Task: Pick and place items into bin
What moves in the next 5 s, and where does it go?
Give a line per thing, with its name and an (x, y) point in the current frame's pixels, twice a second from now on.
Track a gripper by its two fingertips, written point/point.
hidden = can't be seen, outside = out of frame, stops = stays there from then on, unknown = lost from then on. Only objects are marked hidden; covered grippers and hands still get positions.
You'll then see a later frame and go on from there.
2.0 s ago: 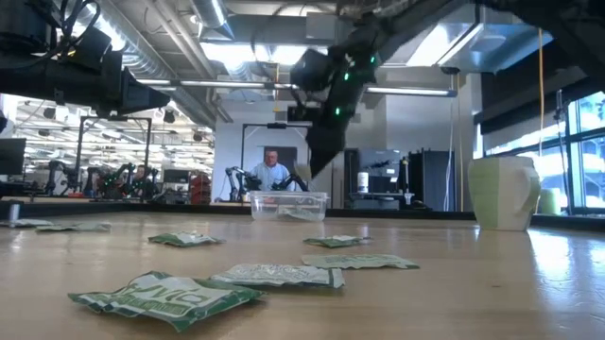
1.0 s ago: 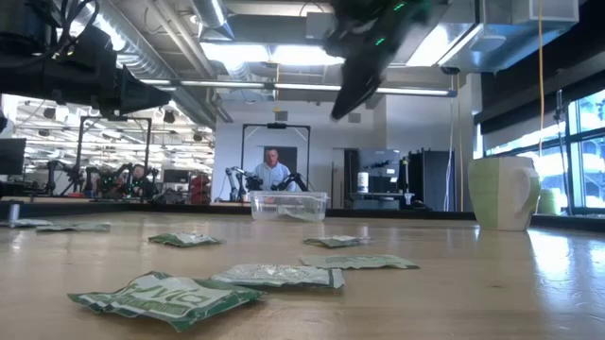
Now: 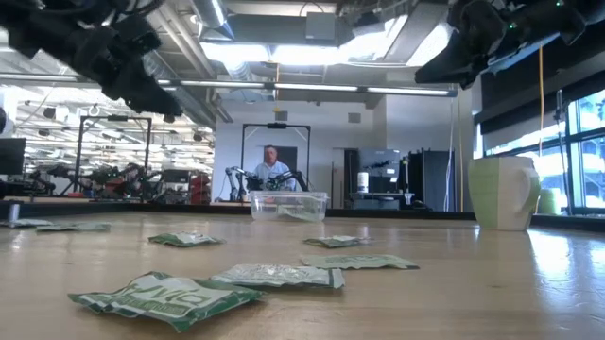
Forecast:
green and white packet: (25, 223) (25, 223) (25, 223) (25, 223) (25, 223) (25, 223) (25, 223) (25, 223) (27, 221) (53, 208) (148, 170)
robot's left gripper: (180, 115)/(177, 110) (190, 133)/(184, 128) (204, 161)/(198, 157) (78, 156)/(79, 157) (51, 181)/(53, 183) (17, 204)/(20, 207) (15, 206)/(15, 209) (9, 218)/(9, 222) (8, 223)/(8, 225) (13, 222)/(13, 222) (169, 163)/(169, 163)
robot's right gripper: (414, 77)/(414, 81) (412, 85)/(412, 89) (409, 95)/(410, 99) stops

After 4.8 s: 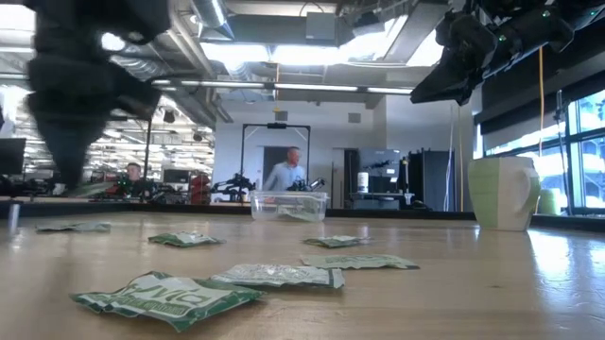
green and white packet: (88, 190) (239, 140) (284, 174) (287, 193) (286, 202) stops
green and white packet: (74, 228) (74, 228) (74, 228) (74, 228) (74, 228) (74, 228) (74, 228) (74, 227) (73, 224) (119, 195) (235, 150)
robot's left gripper: (76, 191)/(76, 191) (250, 134)/(250, 134) (285, 176)/(285, 176) (272, 193)/(274, 193) (237, 131)/(239, 129) (138, 164)/(136, 162) (106, 203)/(106, 203) (93, 217)/(95, 217) (82, 233)/(82, 234) (112, 202)/(112, 202) (255, 137)/(255, 137)

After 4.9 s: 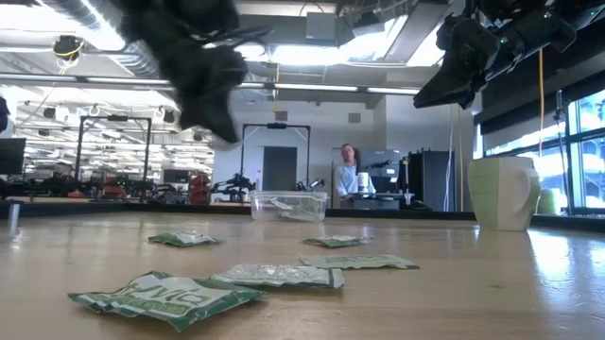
green and white packet: (223, 144) (285, 170) (278, 200) (277, 207) stops
green and white packet: (185, 240) (185, 240) (185, 240) (185, 240) (185, 240) (185, 239) (189, 230) (213, 192) (277, 153) (284, 174) (279, 195)
robot's left gripper: (235, 144)/(235, 144) (294, 168)/(294, 167) (287, 197)/(288, 197) (288, 135)/(288, 133) (230, 159)/(222, 157) (206, 200)/(194, 200) (182, 246)/(171, 248) (185, 210)/(184, 210) (276, 142)/(276, 142) (276, 177)/(276, 177) (272, 191)/(272, 192)

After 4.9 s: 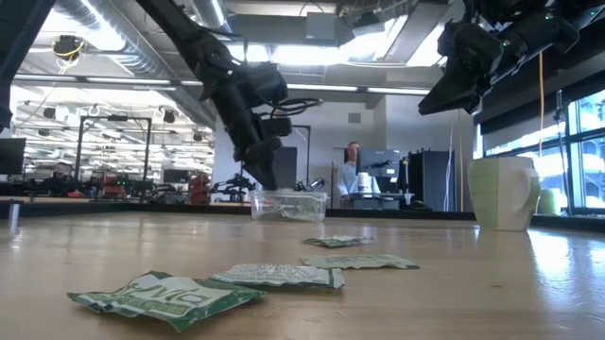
green and white packet: (337, 242) (337, 242) (337, 242) (337, 242) (337, 242) (336, 241) (335, 240) (331, 240) (323, 175) (311, 138) (302, 174)
robot's left gripper: (272, 191)/(273, 191) (280, 171)/(283, 172) (311, 136)/(311, 135) (286, 84)/(284, 80) (235, 53)/(232, 46) (207, 51)/(203, 44) (206, 54)/(202, 47) (206, 57)/(202, 50) (206, 57)/(202, 51) (206, 59)/(201, 52) (205, 63)/(201, 57)
robot's right gripper: (418, 109)/(419, 113) (418, 108)/(419, 113) (418, 109)/(419, 113) (420, 34)/(412, 43) (393, 40)/(382, 47) (353, 143)/(342, 147) (359, 228)/(350, 226) (362, 252)/(357, 250) (352, 190)/(352, 190) (321, 134)/(321, 134) (311, 175)/(311, 175)

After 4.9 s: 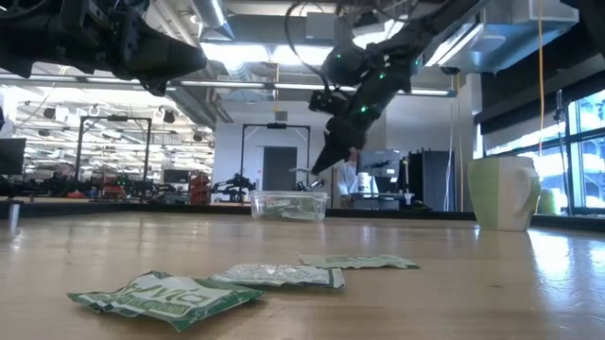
green and white packet: (302, 171) (302, 186) (302, 201) (302, 207) stops
green and white packet: hidden hidden hidden hidden hidden hidden hidden (487, 111) (356, 87) (310, 154) (306, 176)
robot's right gripper: (313, 172)/(313, 172) (313, 191)/(313, 191) (310, 181)/(312, 181) (380, 121)/(374, 131) outside/(598, 164) outside outside outside (346, 78)/(346, 79) (310, 155)/(310, 155) (317, 186)/(317, 186)

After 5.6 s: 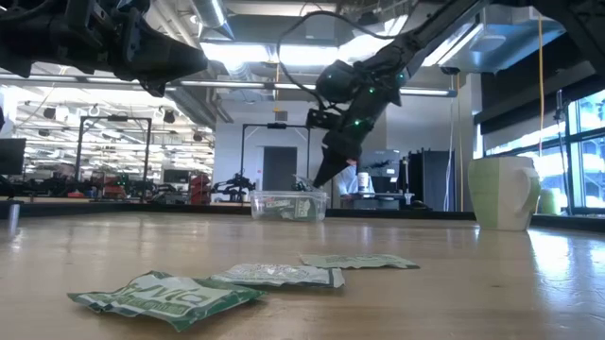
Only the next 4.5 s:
green and white packet: (305, 183) (302, 185) (299, 201) stops
green and white packet: hidden hidden hidden hidden hidden hidden hidden hidden (243, 112) (277, 121)
robot's left gripper: (206, 65)/(202, 59) (206, 65)/(202, 59) (206, 65)/(202, 59) (204, 80)/(200, 74) (130, 96)/(121, 87) outside outside outside (154, 133)/(154, 133) (283, 127)/(283, 127)
robot's right gripper: (314, 185)/(314, 185) (311, 184)/(312, 184) (311, 176)/(312, 176) (350, 87)/(348, 91) (394, 38)/(392, 44) (394, 43)/(392, 48) (392, 48)/(390, 53) stops

